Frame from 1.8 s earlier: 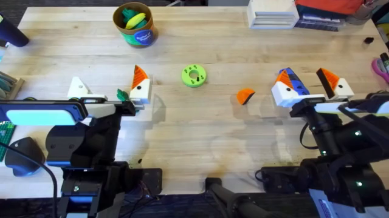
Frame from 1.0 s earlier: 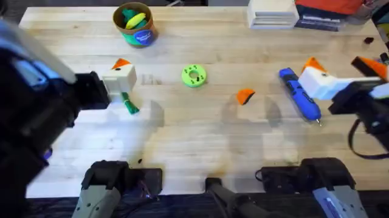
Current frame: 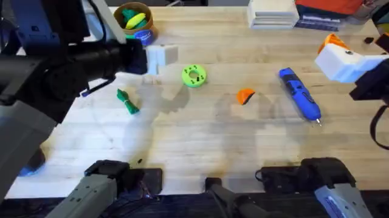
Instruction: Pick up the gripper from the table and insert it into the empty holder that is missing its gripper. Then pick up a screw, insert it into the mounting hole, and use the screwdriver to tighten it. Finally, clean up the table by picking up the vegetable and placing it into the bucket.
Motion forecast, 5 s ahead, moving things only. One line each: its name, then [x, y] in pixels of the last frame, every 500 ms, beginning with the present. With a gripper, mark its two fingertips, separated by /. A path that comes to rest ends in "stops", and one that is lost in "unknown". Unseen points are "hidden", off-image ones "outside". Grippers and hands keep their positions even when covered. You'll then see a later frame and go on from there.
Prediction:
robot's left gripper: [144, 47]/[174, 48] [160, 34]/[189, 39] [176, 52]/[206, 77] [180, 81]/[205, 105] [185, 87]/[208, 113] [185, 87]/[208, 113] [185, 88]/[208, 113] [188, 90]/[210, 117] stops
robot's right gripper: [332, 38]/[381, 37] [332, 38]/[381, 37] [332, 38]/[381, 37] [332, 38]/[381, 37] [332, 38]/[381, 37] [332, 38]/[381, 37] [309, 47]/[348, 46] [259, 82]/[288, 68] [244, 97]/[268, 85] [240, 100]/[258, 90] [249, 95]/[249, 95]

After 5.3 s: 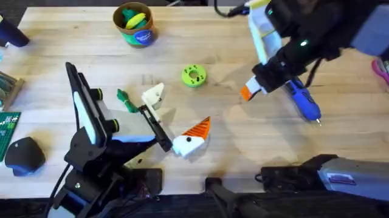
orange gripper fingertip: [247, 92] [237, 64] [213, 76] [189, 88] [173, 94] [170, 93] [168, 94] [165, 94] [170, 94] stops
robot's left gripper: [189, 91]/[211, 118] [189, 91]/[211, 118] [189, 91]/[211, 118] [189, 91]/[211, 118] [188, 90]/[210, 117] [187, 90]/[209, 115] [181, 86]/[206, 109] [184, 88]/[208, 112] [188, 91]/[210, 117] stops
robot's right gripper: [255, 90]/[255, 90] [251, 64]/[251, 64] [208, 85]/[208, 85] [190, 93]/[190, 93] [186, 89]/[186, 89] [178, 89]/[178, 89] [165, 87]/[165, 87] [160, 91]/[162, 95] [164, 75]/[169, 91] [167, 27]/[177, 45] [191, 58]/[216, 57]

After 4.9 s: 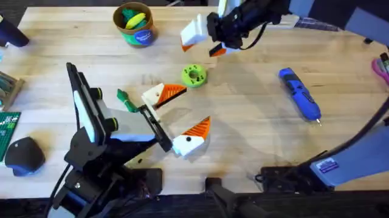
small black screw: [198, 79] [198, 79] [198, 79] [198, 79] hidden hidden hidden hidden hidden [211, 54] [196, 41]
green ring-shaped screw holder: [194, 76] [194, 76] [195, 76] [195, 76] [193, 76] [193, 76] [193, 76] [194, 76] [198, 74] [203, 72] [205, 71]
robot's right gripper: [186, 48]/[209, 53] [196, 73]/[219, 66] [193, 78]/[205, 73] [192, 81]/[202, 77] [196, 79]/[199, 78] [195, 81]/[199, 78] [197, 79]/[199, 78] [196, 79]/[199, 77] [198, 77]/[198, 77] [212, 60]/[212, 60] [198, 36]/[198, 36]

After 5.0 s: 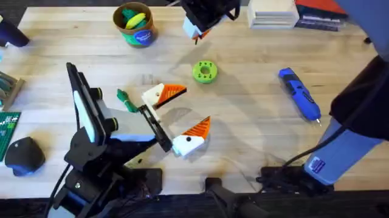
small black screw: [196, 41] [207, 41] [224, 46] hidden hidden hidden hidden hidden hidden hidden hidden
robot's right gripper: [198, 36]/[198, 36] [208, 35]/[208, 35] [227, 40]/[227, 40] [180, 70]/[180, 70] [161, 91]/[161, 91] [160, 88]/[160, 88] [158, 85]/[158, 85] [157, 84]/[157, 84] [156, 86]/[156, 86] [155, 88]/[155, 88] [155, 89]/[155, 89]

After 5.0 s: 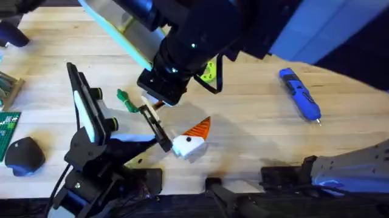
orange gripper fingertip: [170, 94] [170, 94] [170, 94] [170, 94] [170, 94] [170, 94] [170, 94] [170, 94] [170, 94] [172, 95] [178, 102]
small black screw: hidden hidden hidden hidden hidden hidden hidden hidden hidden [158, 95] [164, 104]
robot's left gripper: [189, 91]/[211, 118] [189, 91]/[211, 118] [189, 91]/[211, 118] [189, 91]/[211, 118] [189, 91]/[211, 118] [189, 91]/[211, 118] [189, 91]/[211, 118] [189, 91]/[211, 118] [189, 91]/[211, 118] [189, 92]/[210, 117] [199, 103]/[199, 103]
robot's right gripper: [155, 89]/[155, 89] [155, 89]/[155, 89] [156, 88]/[156, 88] [154, 88]/[154, 88] [153, 87]/[153, 87] [154, 88]/[154, 88] [156, 91]/[156, 91] [156, 92]/[157, 91] [156, 96]/[181, 69] [182, 107]/[209, 82] [214, 125]/[239, 98]

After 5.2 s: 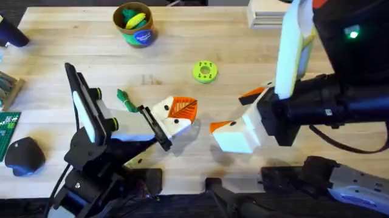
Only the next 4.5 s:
blue electric screwdriver: hidden hidden [301, 95] [301, 95] [301, 95] [301, 95] [301, 95] [300, 97] [309, 71] [320, 57]
robot's right gripper: [215, 128]/[240, 102] [217, 121]/[244, 97] [260, 68]/[293, 66] [292, 69]/[324, 55] [290, 88]/[314, 76] [281, 89]/[302, 78] [282, 90]/[300, 81] [291, 87]/[291, 87] [301, 60]/[301, 60] [339, 15]/[339, 15]

